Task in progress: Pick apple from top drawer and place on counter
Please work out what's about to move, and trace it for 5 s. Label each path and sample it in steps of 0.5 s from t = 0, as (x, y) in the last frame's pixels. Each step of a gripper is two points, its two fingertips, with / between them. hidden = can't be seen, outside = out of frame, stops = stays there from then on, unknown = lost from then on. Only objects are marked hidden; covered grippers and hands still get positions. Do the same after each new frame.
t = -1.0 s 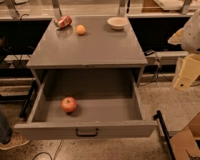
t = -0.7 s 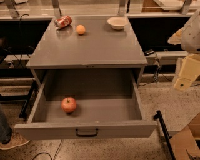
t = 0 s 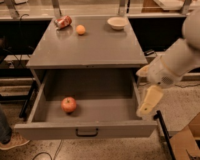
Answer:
robot gripper: (139, 114)/(137, 74) (121, 118)/(123, 80) (112, 117)/(116, 82) (105, 114)/(111, 81) (92, 110)/(102, 80) (89, 110)/(99, 81) (80, 112)/(91, 84) (73, 114)/(84, 85) (66, 115)/(77, 88) (63, 115)/(72, 91) (63, 112)/(68, 97)

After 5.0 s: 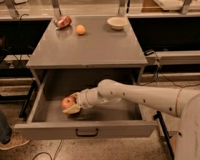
red apple: (69, 104) (78, 98) (88, 83) (89, 77) (92, 63) (99, 46) (102, 40) (104, 40) (105, 41) stops
robot gripper: (63, 112)/(68, 97) (73, 106)/(77, 91) (82, 92)/(87, 75) (83, 87)/(88, 69) (85, 72)/(91, 55) (92, 53)/(99, 39) (96, 46)/(103, 34) (97, 46)/(104, 35) (98, 46)/(105, 37) (99, 48)/(109, 35) (100, 50)/(114, 33)

